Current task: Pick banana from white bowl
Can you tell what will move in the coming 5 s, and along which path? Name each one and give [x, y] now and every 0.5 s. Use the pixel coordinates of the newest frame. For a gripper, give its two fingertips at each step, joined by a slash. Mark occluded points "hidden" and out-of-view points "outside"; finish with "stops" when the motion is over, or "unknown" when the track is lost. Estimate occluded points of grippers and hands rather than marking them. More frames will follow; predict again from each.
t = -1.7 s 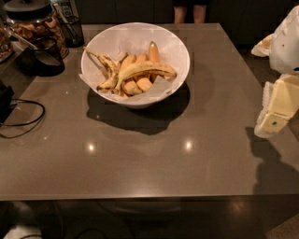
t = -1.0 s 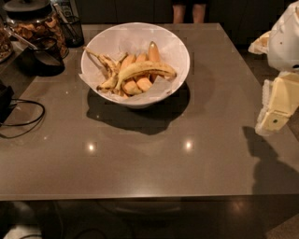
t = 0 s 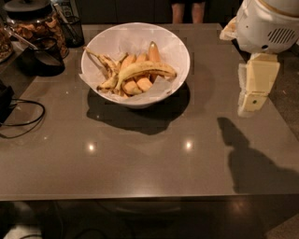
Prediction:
robot gripper: [244, 114]/[221, 37] [237, 104]/[219, 33] [227, 96]/[211, 30] [217, 88]/[199, 25] [207, 77]/[186, 15] [197, 75]/[176, 18] [186, 74]/[166, 20] [179, 74]/[167, 28] [172, 68]/[167, 40] [168, 70]/[164, 38] [166, 70]/[162, 36]

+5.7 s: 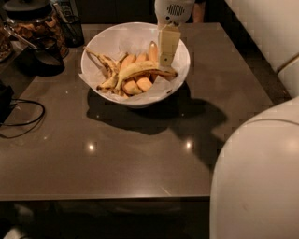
robot gripper: [164, 69]/[160, 35] [160, 71]/[156, 37] [155, 73]/[151, 40] [151, 74]/[147, 43] [149, 77]/[146, 46] [148, 80]/[144, 49] [147, 83]/[143, 53] [146, 79]/[143, 59] [145, 77]/[143, 63] [147, 74]/[146, 60] [148, 72]/[146, 57]

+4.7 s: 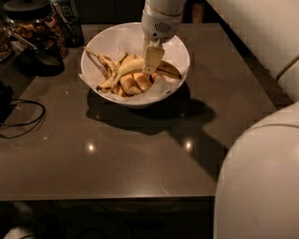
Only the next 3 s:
spotted yellow banana: [147, 68] [148, 66] [147, 67] [147, 71] [149, 80] [148, 95] [145, 99]
robot gripper: [148, 73]/[146, 59] [149, 73]/[147, 57] [149, 74]/[147, 58] [149, 77]/[147, 61] [152, 86]/[150, 70] [150, 103]/[149, 86] [147, 108]/[146, 90]

